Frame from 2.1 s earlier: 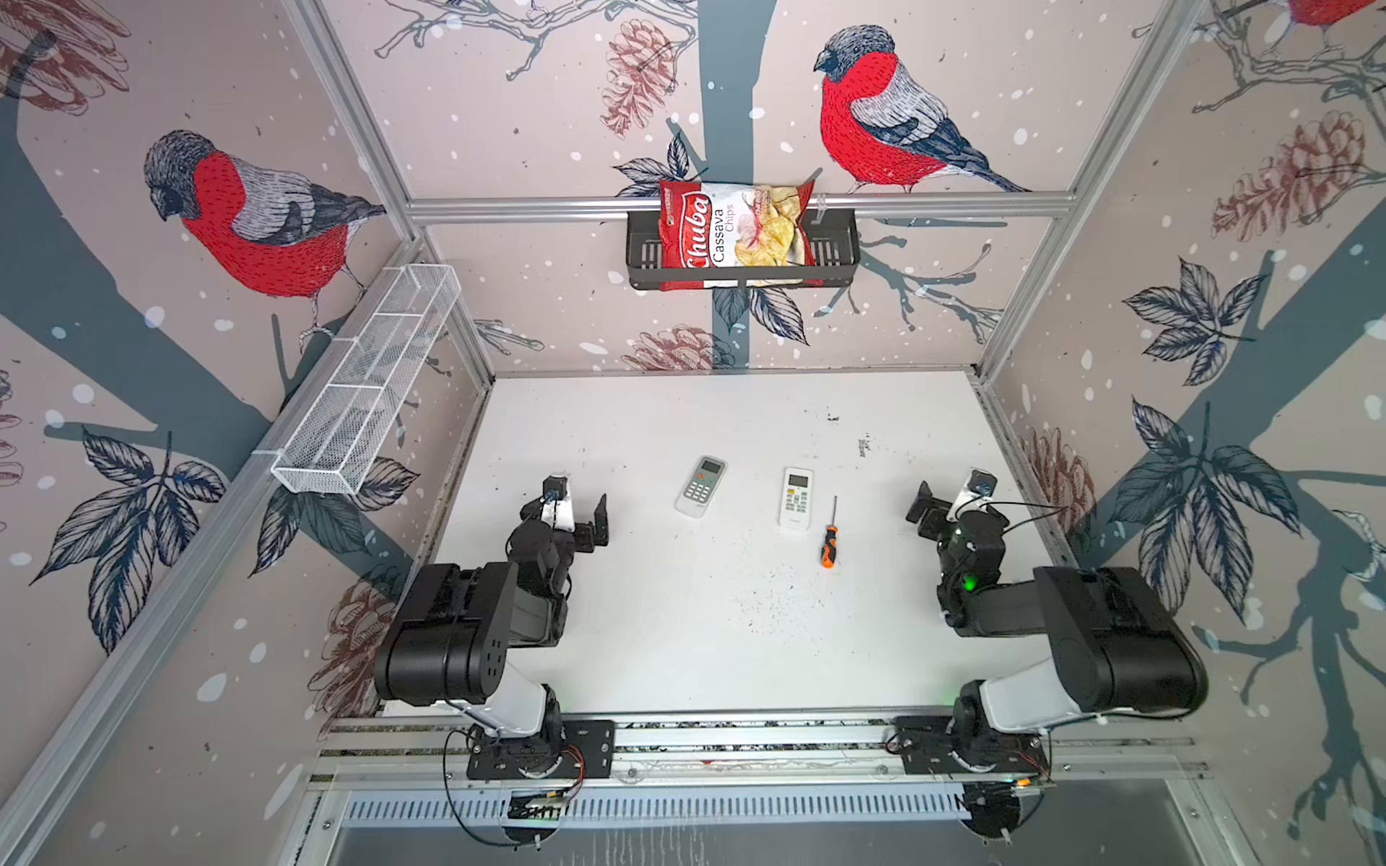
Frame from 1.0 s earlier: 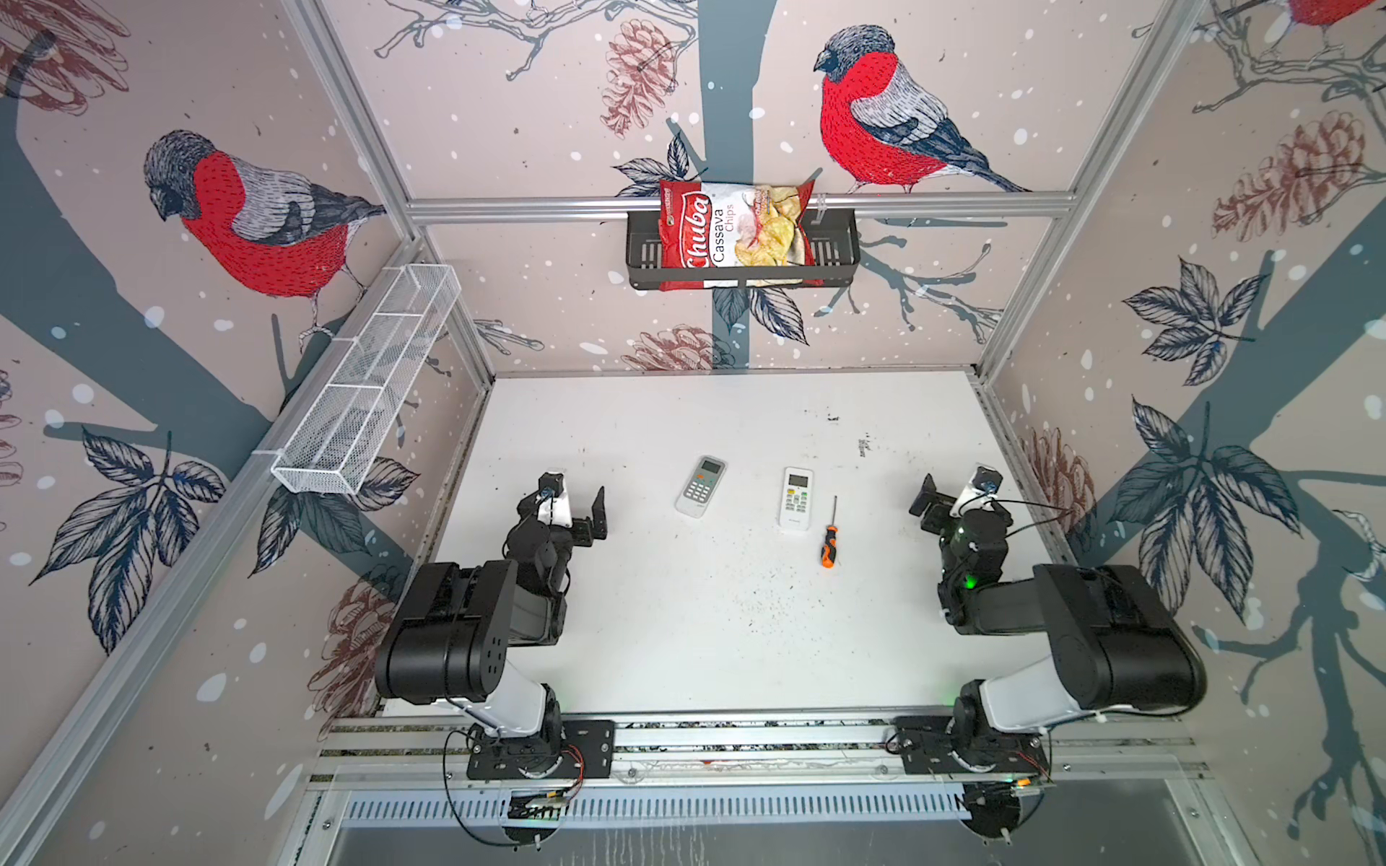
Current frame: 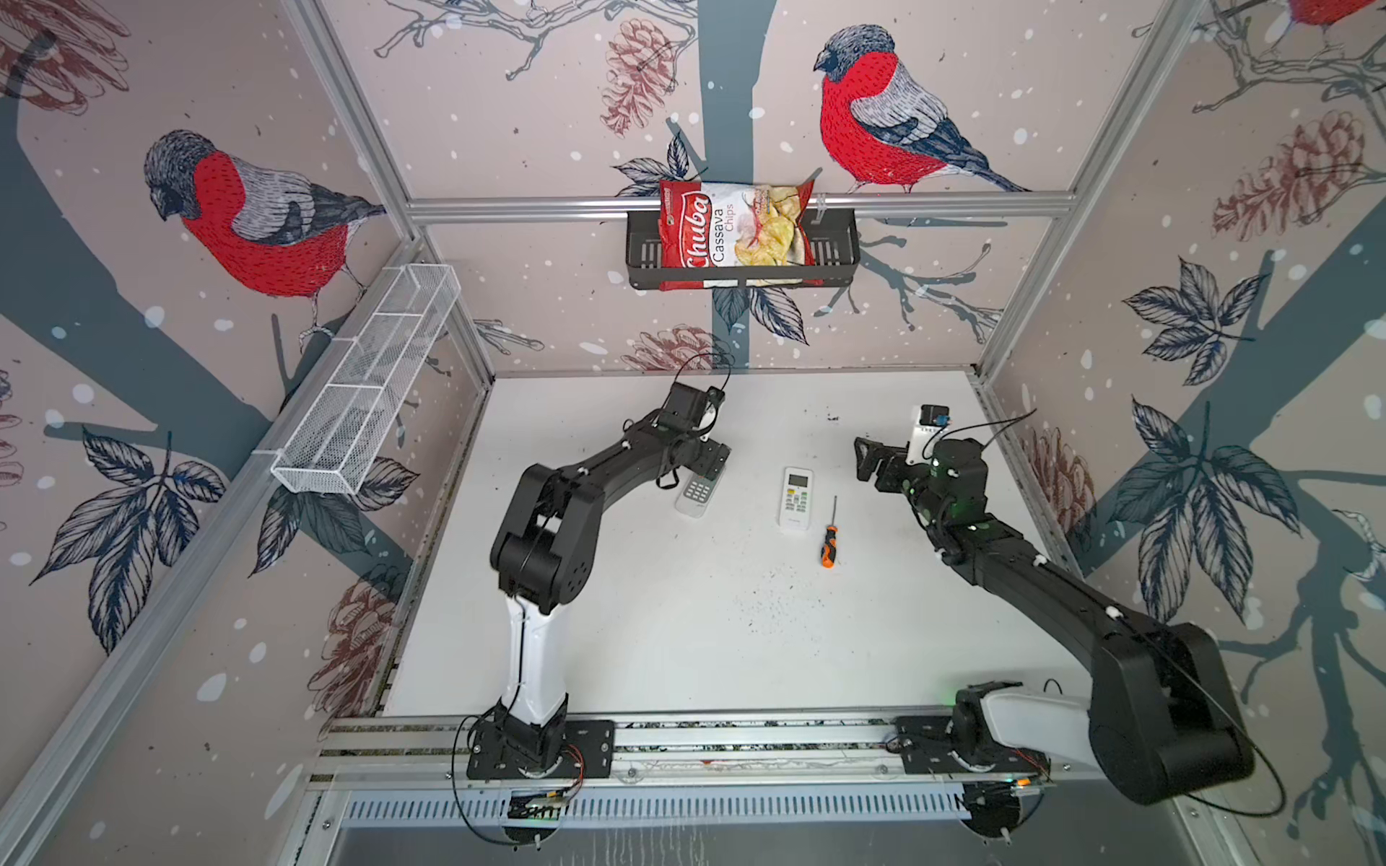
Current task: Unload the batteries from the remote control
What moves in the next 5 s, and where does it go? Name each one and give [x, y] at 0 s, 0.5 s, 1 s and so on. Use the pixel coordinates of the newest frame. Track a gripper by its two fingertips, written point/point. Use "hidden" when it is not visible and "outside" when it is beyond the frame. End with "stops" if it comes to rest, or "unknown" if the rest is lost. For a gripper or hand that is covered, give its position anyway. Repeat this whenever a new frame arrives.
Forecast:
grey-faced white remote control: [700, 485] [700, 485] [700, 486] [706, 476] [724, 446] [744, 431] [753, 425] [758, 422] [758, 422] [746, 431] [725, 448]
robot's left gripper: [682, 437]/[719, 457] [698, 451]/[730, 468] [704, 459]/[728, 470] [714, 440]/[737, 449] [737, 410]/[753, 413] [763, 379]/[767, 384] [768, 374]/[769, 379] [776, 375]/[778, 380] [774, 375]/[778, 382] [769, 371]/[775, 382] [668, 365]/[703, 366]
robot's right gripper: [859, 440]/[908, 446] [846, 444]/[892, 448] [843, 445]/[889, 448] [845, 454]/[884, 455] [805, 452]/[825, 438] [780, 446]/[786, 425] [767, 433]/[769, 409] [758, 424]/[759, 403] [753, 414]/[753, 405] [754, 417]/[755, 408] [719, 428]/[734, 418]

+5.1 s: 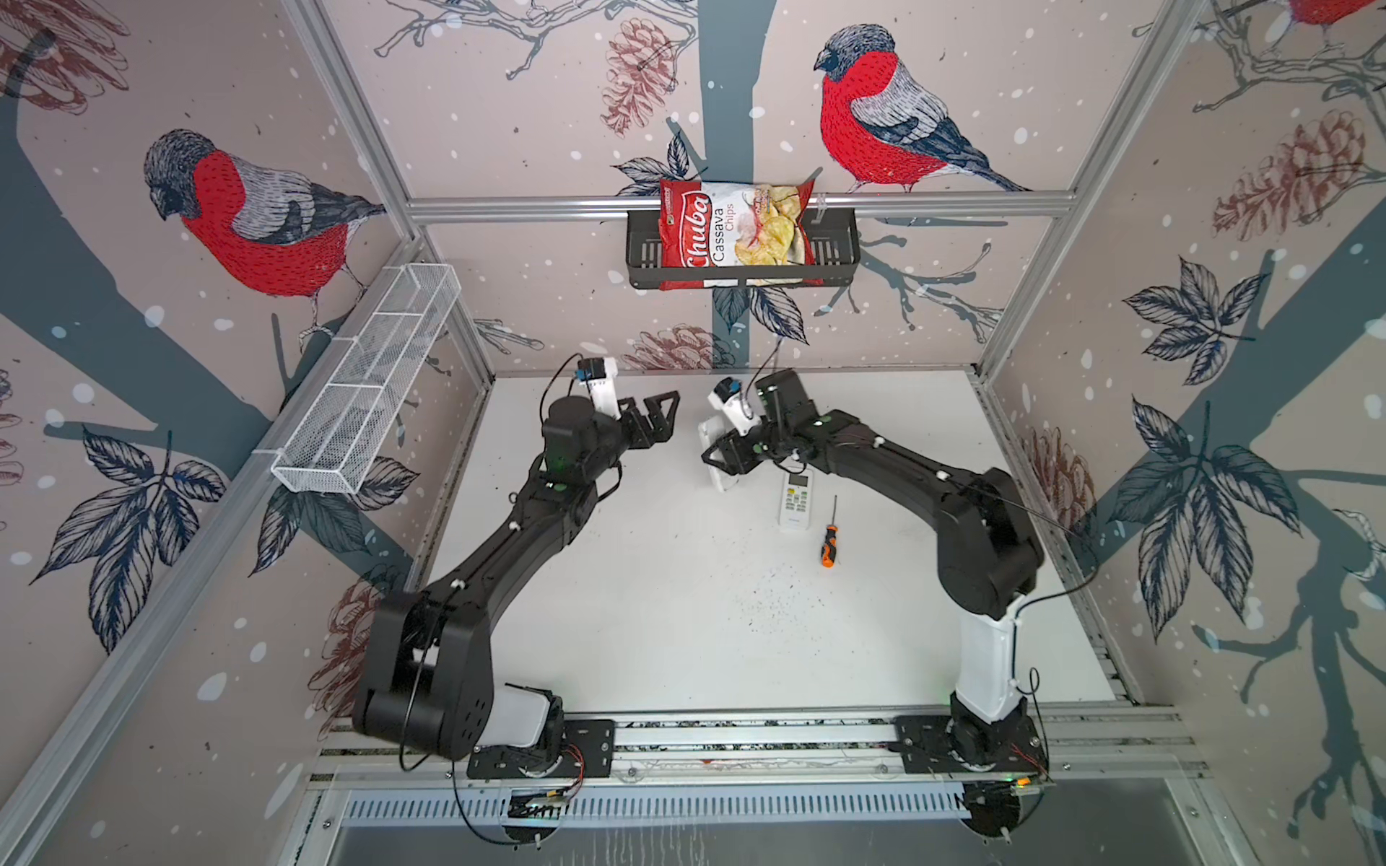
grey-faced white remote control: [719, 452] [719, 504] [719, 506] [719, 502] [721, 502] [721, 502] [722, 501] [723, 499] [725, 492] stops
white battery cover: [723, 476] [732, 520] hidden hidden [745, 502] [745, 502] [745, 501] [743, 496] [747, 488] stops
robot's left gripper: [636, 398]/[677, 393] [593, 462]/[638, 449] [592, 468]/[637, 455] [608, 461]/[654, 454] [676, 427]/[718, 441] [699, 447]/[721, 483] [701, 478]/[715, 513] [708, 490]/[716, 512] [706, 486]/[714, 510] [718, 476]/[725, 503] [718, 474]/[725, 500]
robot's right gripper: [705, 456]/[722, 444] [699, 511]/[717, 493] [699, 530]/[725, 502] [727, 520]/[756, 494] [760, 484]/[796, 465] [784, 482]/[819, 473] [785, 484]/[823, 473] [783, 488]/[820, 477] [776, 483]/[802, 480] [750, 480]/[772, 477] [758, 479]/[767, 478]

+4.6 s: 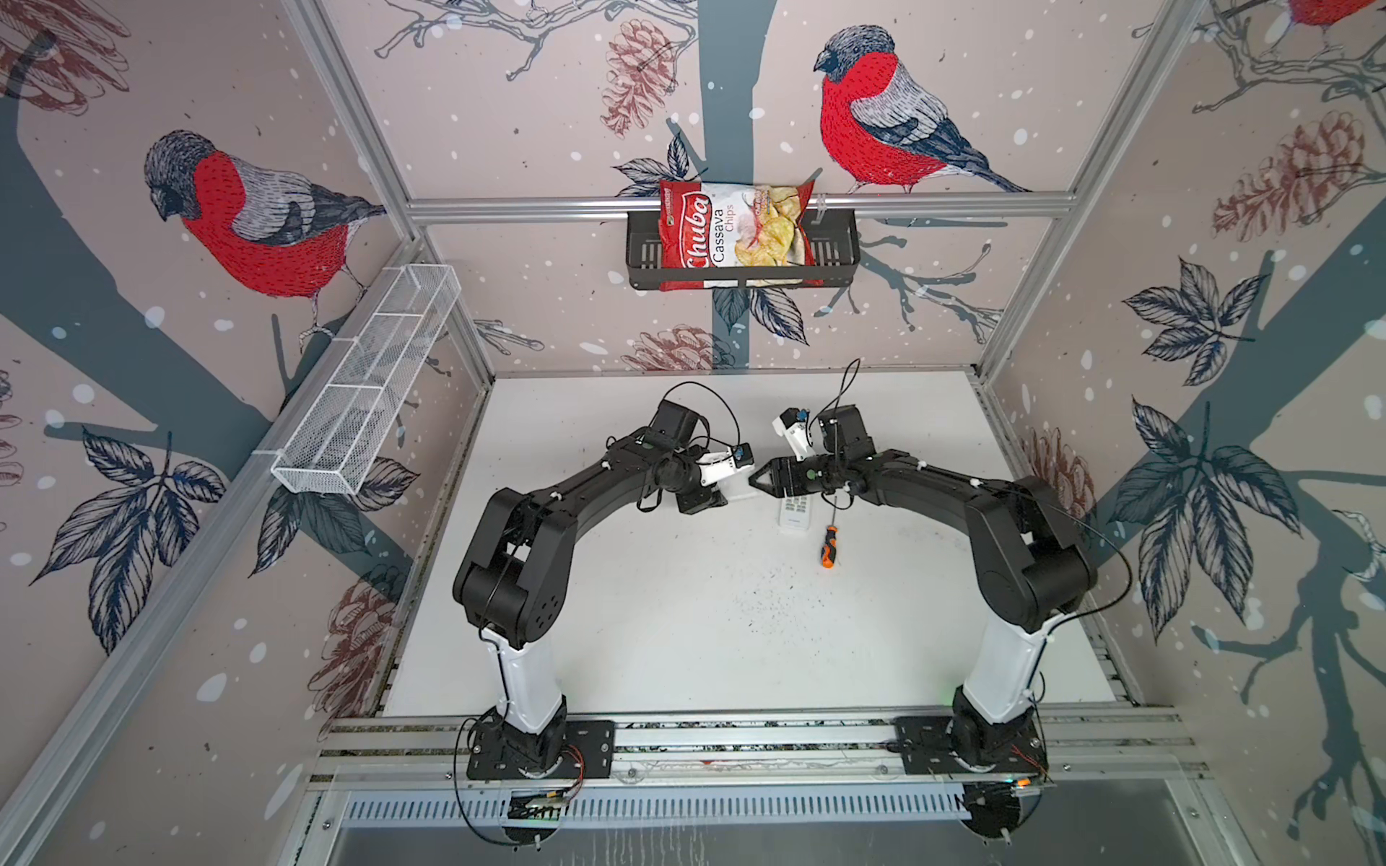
white battery cover: [749, 481] [750, 480] [751, 479] [751, 478] [755, 480] [757, 481] [763, 499] [768, 517] stops
robot's right gripper: [750, 481]/[770, 478] [759, 479]/[768, 478] [753, 484]/[771, 481] [760, 478]/[765, 478] [752, 473]/[769, 471] [752, 468]/[760, 467] [756, 475]/[773, 472] [763, 481]/[786, 478] [766, 498]/[790, 493] [763, 506]/[782, 501] [757, 519]/[774, 512]

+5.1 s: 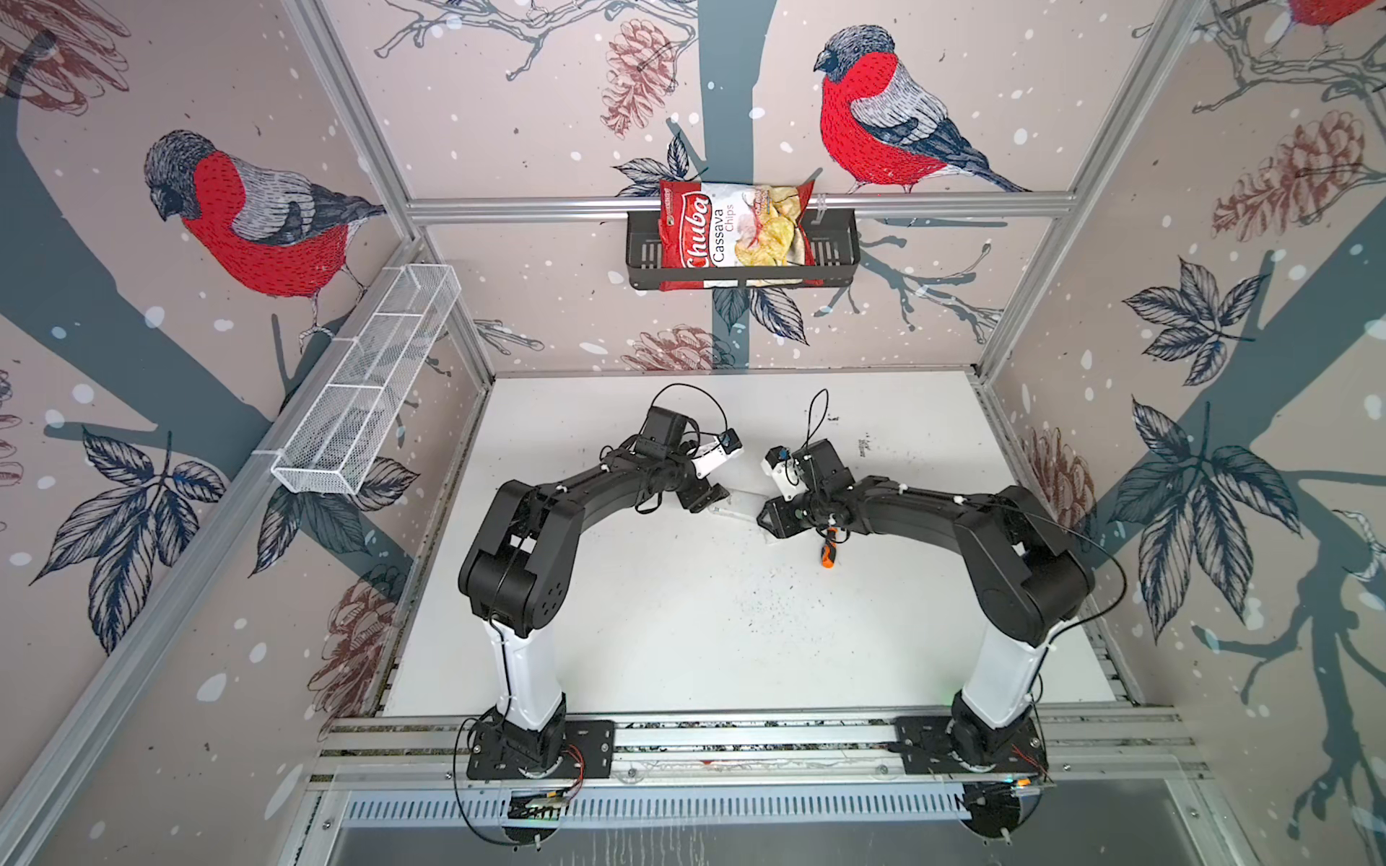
orange-handled screwdriver: [829, 537] [829, 537] [829, 537] [829, 537] [829, 537] [829, 537] [825, 539] [813, 514] [776, 497] [752, 495] [746, 498]
robot's left gripper: [712, 465]/[727, 494] [709, 467]/[725, 496] [705, 463]/[723, 491] [684, 440]/[711, 463] [662, 442]/[709, 454] [681, 451]/[727, 460] [674, 427]/[719, 426] [687, 443]/[720, 440] [708, 462]/[729, 463] [698, 480]/[714, 483] [709, 476]/[719, 477]
robot's right gripper: [758, 521]/[774, 515] [756, 538]/[771, 531] [752, 540]/[774, 531] [742, 543]/[764, 533] [802, 521]/[825, 520] [820, 542]/[844, 544] [818, 538]/[824, 539] [815, 515]/[823, 514] [774, 501]/[780, 497] [734, 488]/[737, 484] [734, 490]/[735, 486]

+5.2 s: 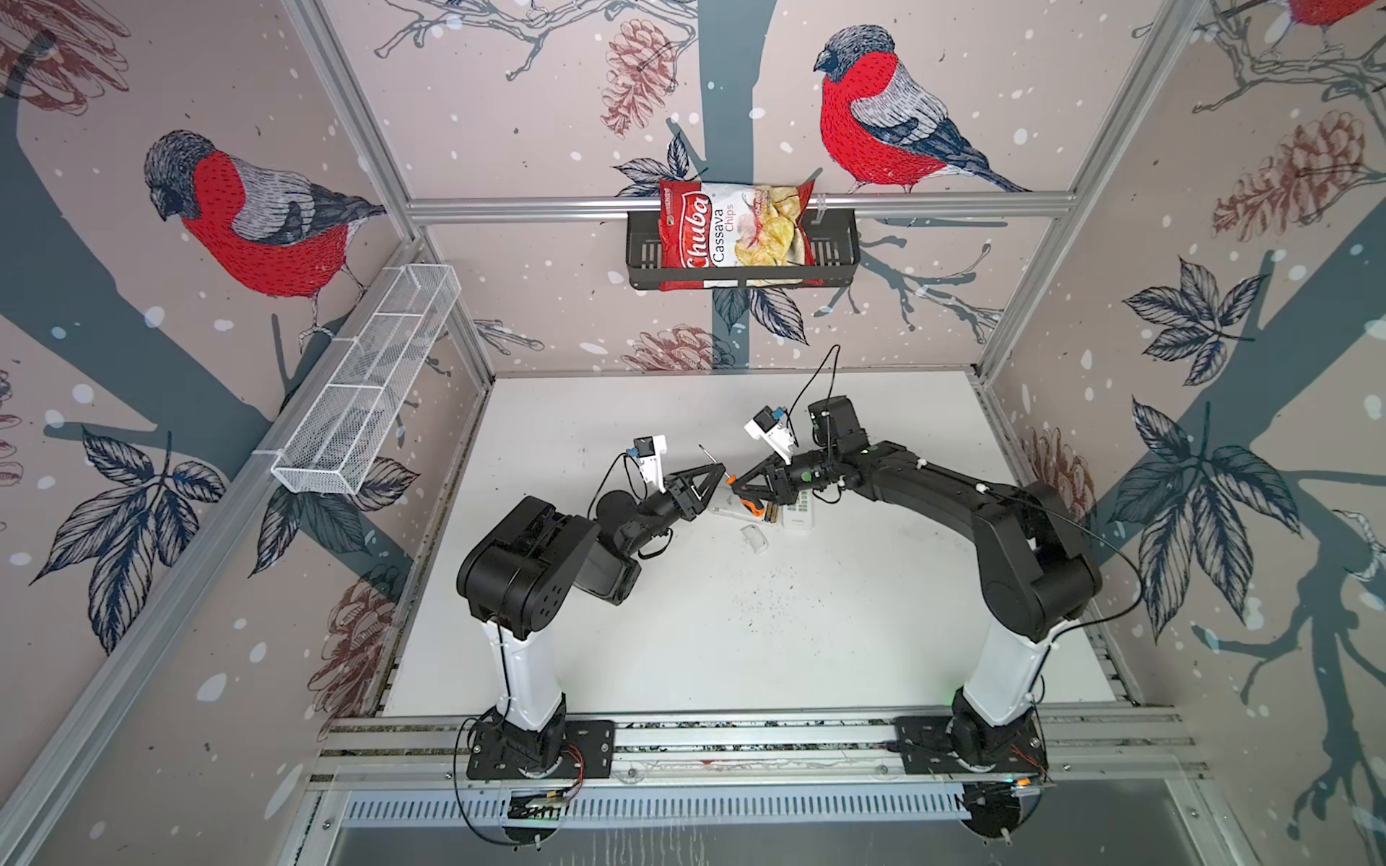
orange-handled screwdriver: [747, 498] [749, 496] [749, 485] [748, 474] [746, 468] [744, 463] [745, 461] [746, 460] [749, 458] [759, 456] [768, 453]
robot's left gripper: [715, 467]/[723, 467] [725, 458]/[727, 458] [727, 451]/[728, 451] [716, 432]/[716, 431] [715, 425]/[716, 425] [710, 424]/[711, 424] [716, 428]/[717, 427] [715, 435]/[716, 434] [712, 434]/[713, 433] [712, 438]/[713, 436] [664, 449]/[691, 433]
robot's right gripper: [734, 488]/[736, 485] [736, 483]/[739, 480] [737, 480]/[744, 473] [759, 492]/[776, 478] [756, 480]/[765, 467] [745, 458]/[748, 453] [730, 449]/[729, 453] [728, 442]/[726, 446] [722, 448]/[721, 451] [724, 453]/[724, 455] [763, 443]/[765, 444]

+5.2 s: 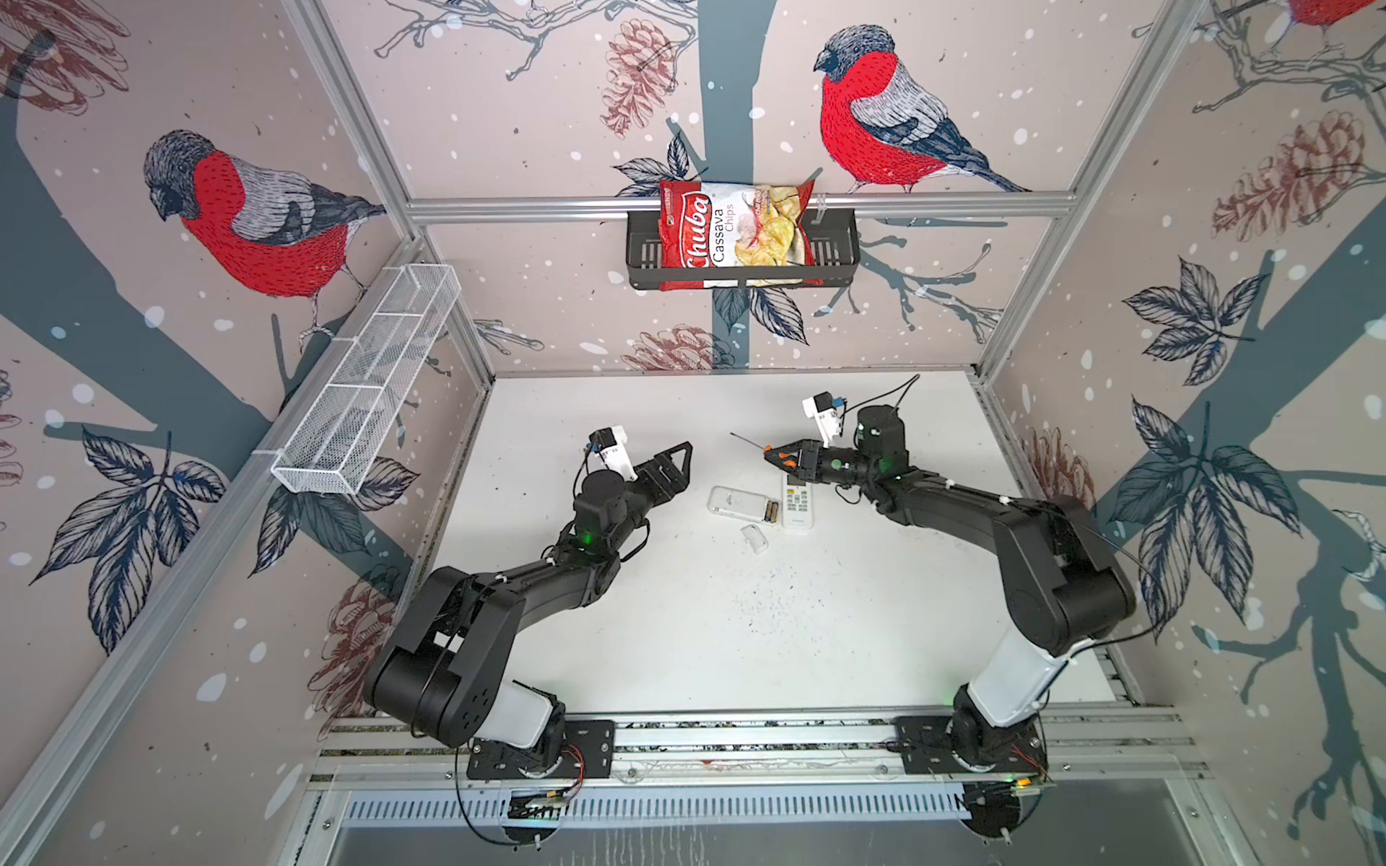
orange-handled screwdriver: [771, 452] [793, 483] [810, 503] [814, 510] stops
robot's left gripper: [658, 460]/[689, 445] [670, 476]/[705, 470] [693, 486]/[729, 489] [702, 490]/[736, 494] [712, 494]/[741, 498] [715, 492]/[740, 496] stops
robot's right gripper: [766, 454]/[770, 456] [788, 500]/[794, 502] [805, 505]/[812, 508] [810, 514]/[818, 516] stops

